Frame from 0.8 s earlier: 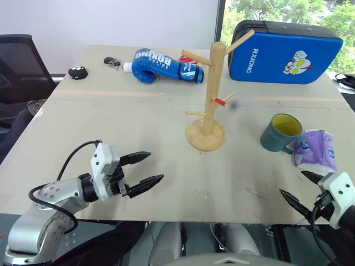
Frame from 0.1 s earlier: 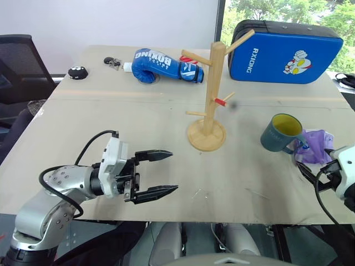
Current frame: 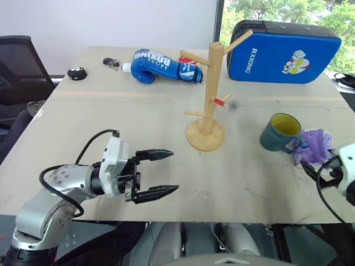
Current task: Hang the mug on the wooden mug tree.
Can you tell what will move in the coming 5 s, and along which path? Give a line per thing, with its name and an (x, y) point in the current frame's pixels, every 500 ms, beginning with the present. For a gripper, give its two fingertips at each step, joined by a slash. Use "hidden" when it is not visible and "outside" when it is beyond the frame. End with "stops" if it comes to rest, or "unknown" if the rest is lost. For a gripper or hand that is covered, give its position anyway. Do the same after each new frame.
teal mug with yellow interior: (282, 133) (282, 133) (282, 133) (282, 133) (282, 133) (280, 132) (278, 132) (269, 134) (242, 129) (217, 123) (206, 123)
purple tissue pack: (313, 150) (318, 154) (339, 157) (350, 158) stops
left gripper: (174, 153)/(179, 186) (179, 159)/(181, 197) (186, 162)/(186, 202) (190, 160)/(189, 200) (187, 154)/(189, 191) (186, 150)/(189, 186) (185, 149)/(190, 185) (176, 144)/(184, 177) (164, 142)/(175, 171) (150, 141)/(160, 170) (135, 140)/(147, 169)
right gripper: (300, 161)/(327, 150) (308, 161)/(321, 152) outside (341, 150)/(354, 145) (307, 151)/(324, 147) (285, 148)/(302, 144) (289, 141)/(299, 136) (285, 129)/(290, 125) (257, 116)/(260, 111) (231, 105)/(234, 101) (216, 107)/(219, 102)

